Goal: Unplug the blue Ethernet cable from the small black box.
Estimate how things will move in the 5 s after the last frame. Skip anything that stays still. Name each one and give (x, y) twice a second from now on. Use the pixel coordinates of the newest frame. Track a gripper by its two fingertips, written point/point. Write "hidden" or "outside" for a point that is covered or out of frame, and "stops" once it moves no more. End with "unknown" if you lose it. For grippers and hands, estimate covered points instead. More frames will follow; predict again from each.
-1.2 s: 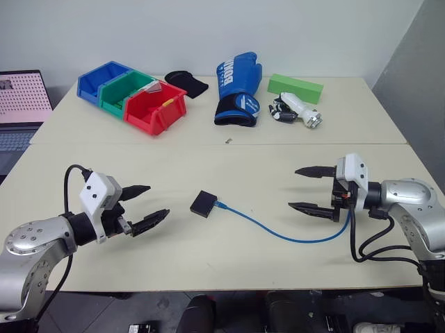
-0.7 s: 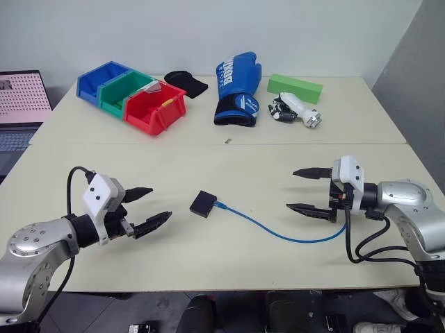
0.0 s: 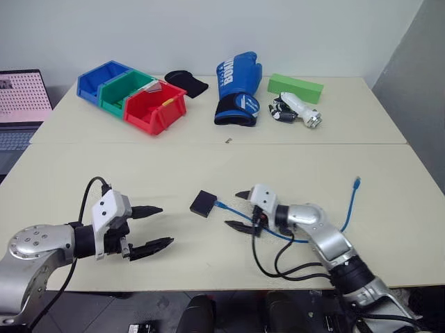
blue Ethernet cable: (296, 222) (296, 222) (301, 219) (300, 210) (299, 206) (299, 207) (301, 209) (303, 211) stops
left gripper: (163, 210)/(175, 239) (162, 205)/(173, 233) (165, 200)/(178, 222) (188, 192)/(197, 206) (204, 195)/(208, 201) (205, 198)/(208, 202) (203, 203)/(206, 207) (207, 206)/(209, 210) stops
right gripper: (235, 195)/(224, 221) (225, 197)/(218, 215) (230, 195)/(228, 201) (229, 186)/(228, 192) (226, 184)/(226, 190) (225, 185)/(226, 193) (225, 186)/(228, 202) (224, 191)/(223, 211) (222, 194)/(218, 216) (219, 195)/(216, 212) (220, 198)/(218, 208)

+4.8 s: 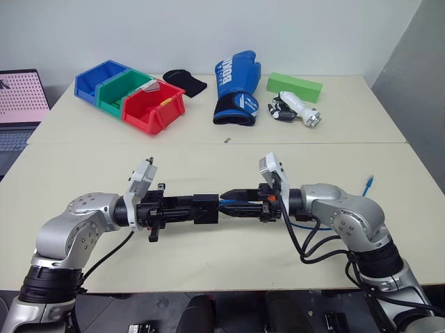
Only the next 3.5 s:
small black box: (206, 209) (206, 211) (191, 215) (190, 203) (145, 151) (142, 157) (138, 163) (136, 165)
blue Ethernet cable: (303, 212) (305, 213) (317, 216) (327, 202) stops
left gripper: (207, 207)/(208, 211) (207, 210)/(208, 213) (192, 214)/(194, 218) (190, 202)/(193, 205) (144, 150)/(151, 154) (130, 166)/(146, 171) (116, 182)/(140, 188) (102, 182)/(130, 191)
right gripper: (219, 196)/(217, 209) (221, 202)/(219, 208) (245, 197)/(244, 201) (268, 163)/(264, 166) (252, 149)/(241, 177) (253, 158)/(243, 186) (254, 168)/(246, 196) (268, 165)/(260, 193)

